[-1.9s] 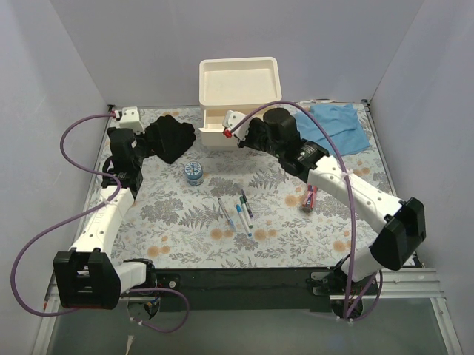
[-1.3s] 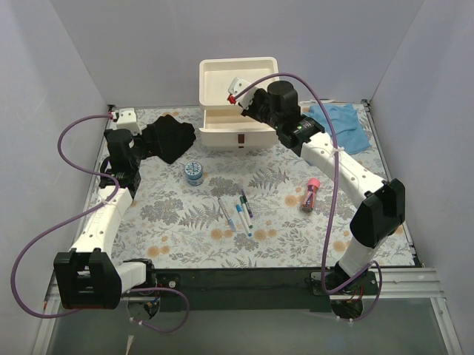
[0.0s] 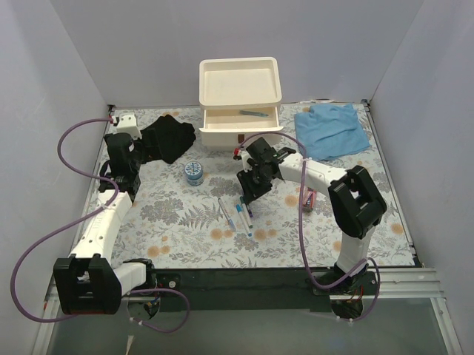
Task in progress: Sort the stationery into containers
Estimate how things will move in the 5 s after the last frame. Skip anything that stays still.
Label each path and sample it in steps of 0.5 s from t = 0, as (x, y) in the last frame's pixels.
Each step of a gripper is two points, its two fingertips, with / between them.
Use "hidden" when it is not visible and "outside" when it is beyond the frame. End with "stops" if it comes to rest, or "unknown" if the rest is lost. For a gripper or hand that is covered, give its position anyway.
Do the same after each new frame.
dark purple pen: (247, 203) (247, 203) (247, 203) (254, 200) hidden hidden hidden hidden (250, 118) stops
robot's left gripper: (127, 147)/(155, 143) (127, 149)/(155, 145) (127, 150)/(155, 146) (128, 151)/(155, 146) (131, 150)/(158, 146) (135, 150)/(161, 146) (135, 150)/(161, 146) (135, 150)/(161, 146) (134, 150)/(160, 146) (133, 153)/(159, 149) (130, 157)/(157, 153)
robot's right gripper: (246, 203)/(252, 199) (237, 192)/(244, 189) (238, 193)/(245, 189) (245, 195)/(245, 195) (234, 152)/(234, 152) (233, 123)/(233, 123) (231, 107)/(231, 107) (232, 110)/(236, 98) (236, 164)/(244, 154) (245, 201)/(252, 197) (243, 208)/(249, 204)

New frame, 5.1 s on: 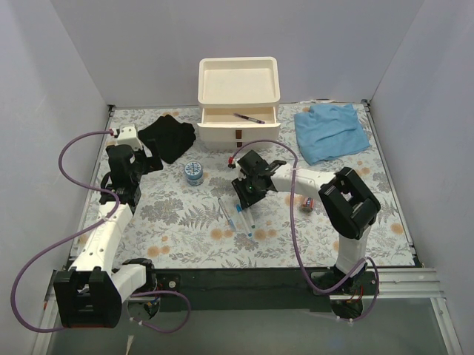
green-capped white marker: (249, 213) (245, 181) (207, 159) (200, 152) (200, 152) (201, 152) (201, 152) (201, 152) (200, 155) (188, 148) (173, 112)
robot's left gripper: (130, 158)/(157, 153) (129, 157)/(156, 153) (131, 155)/(158, 151) (154, 146)/(176, 150) (172, 139)/(182, 151) (182, 140)/(186, 152) (190, 145)/(192, 154) (196, 151)/(197, 159) (196, 156)/(196, 159) (177, 147)/(179, 150) (162, 114)/(164, 117)
robot's right gripper: (242, 207)/(249, 203) (244, 190)/(244, 190) (235, 117)/(235, 117) (231, 153)/(234, 144) (246, 154)/(250, 145) (256, 155)/(260, 147) (259, 154)/(264, 147) (261, 153)/(265, 147) (263, 157)/(267, 151) (266, 161)/(270, 154) (270, 177)/(275, 171)

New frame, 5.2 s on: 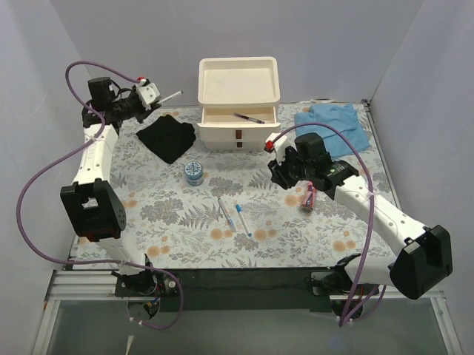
green-capped white marker: (167, 98) (203, 87) (224, 103) (232, 121) stops
robot's left gripper: (160, 102)/(162, 105) (203, 89)/(205, 93) (219, 101)/(221, 104) (217, 98)/(222, 110) (89, 93)/(118, 91) (98, 124)/(125, 119) (96, 121)/(123, 116) (93, 118)/(121, 114) (115, 118)/(139, 120) (123, 110)/(146, 115) (124, 111)/(147, 116)
robot's right gripper: (271, 179)/(276, 173) (273, 180)/(277, 174) (275, 183)/(280, 177) (273, 185)/(278, 179) (246, 225)/(255, 212) (239, 221)/(251, 210) (239, 214)/(247, 207) (243, 212)/(243, 212) (243, 181)/(243, 181) (240, 133)/(240, 133) (244, 107)/(244, 107)

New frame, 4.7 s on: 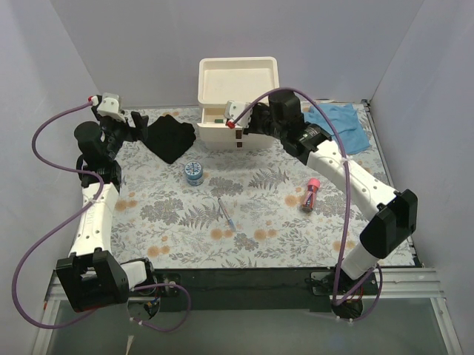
robot's left gripper: (124, 111)/(147, 115) (124, 111)/(147, 115) (130, 112)/(153, 119) (214, 157)/(212, 183) (232, 206)/(220, 221) (231, 215)/(222, 223) (231, 216)/(224, 222) (229, 217)/(228, 219) (250, 157)/(249, 160) (254, 122)/(253, 125) (249, 106)/(251, 118)
robot's right gripper: (244, 113)/(244, 113) (240, 111)/(240, 111) (237, 114)/(242, 99) (283, 109)/(296, 96) (298, 150)/(310, 141) (304, 153)/(317, 145) (306, 153)/(318, 145) (307, 152)/(319, 145) (309, 150)/(322, 143) (312, 148)/(325, 142) (315, 155)/(328, 150)

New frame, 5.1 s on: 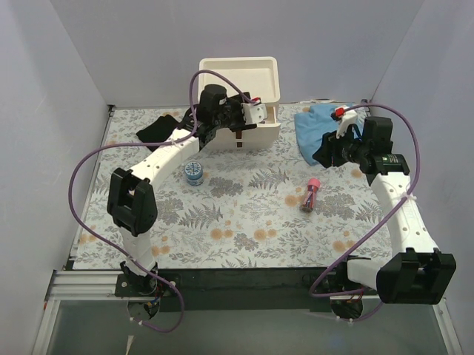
cream drawer with brown handle: (238, 123) (238, 123) (238, 123) (243, 117) (244, 113) (244, 107) (244, 103) stops
dark purple pen: (250, 118) (250, 118) (250, 118) (253, 113) (254, 108) hidden hidden hidden hidden hidden hidden
green-capped white marker: hidden (232, 120) (232, 120) (235, 114) (237, 110) hidden hidden hidden hidden hidden hidden
blue-capped white marker: hidden (246, 122) (246, 122) (250, 116) (250, 112) hidden hidden hidden hidden hidden hidden
grey pen with pale blue cap: hidden (241, 121) (241, 121) (245, 116) (246, 111) hidden hidden hidden hidden hidden hidden
pink-capped pencil tube: (310, 195) (310, 195) (310, 195) (310, 195) (310, 195) (310, 195) (310, 195) (310, 195) (310, 195) (309, 194) (305, 184)
robot's left gripper: (248, 103)/(251, 118) (158, 86)/(160, 87) (193, 131)/(194, 131) (205, 127)/(206, 127) (208, 128)/(209, 128) (212, 121)/(213, 121) (214, 112)/(215, 112) (196, 127)/(207, 132) (186, 140)/(200, 145) (183, 136)/(199, 140) (182, 134)/(198, 138)
robot's right gripper: (312, 155)/(321, 150) (274, 152)/(274, 152) (255, 135)/(255, 135) (256, 126)/(256, 126) (261, 119)/(261, 119) (259, 109)/(259, 109) (257, 104)/(257, 104) (270, 132)/(282, 123) (302, 188)/(322, 192) (302, 186)/(318, 191) (297, 175)/(307, 176)

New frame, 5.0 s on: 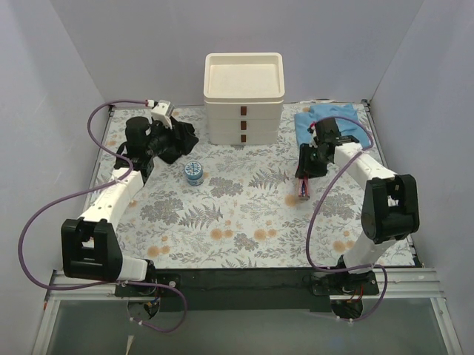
pink-capped pencil tube: (304, 183) (283, 104) (265, 69) (267, 58) stops
robot's left gripper: (182, 134)/(198, 138) (177, 127)/(192, 130) (172, 128)/(188, 131) (165, 130)/(182, 132) (160, 131)/(177, 132) (161, 132)/(177, 133) (160, 131)/(177, 132) (167, 133)/(185, 140) (181, 162)/(190, 177) (190, 169)/(198, 184) (193, 164)/(202, 179)
robot's right gripper: (297, 175)/(307, 176) (275, 98)/(285, 91) (259, 65)/(270, 59) (268, 40)/(280, 37) (266, 48)/(277, 45) (264, 52)/(275, 49) (259, 53)/(276, 48) (266, 63)/(287, 56) (298, 96)/(323, 86) (298, 116)/(322, 107) (299, 117)/(324, 107)

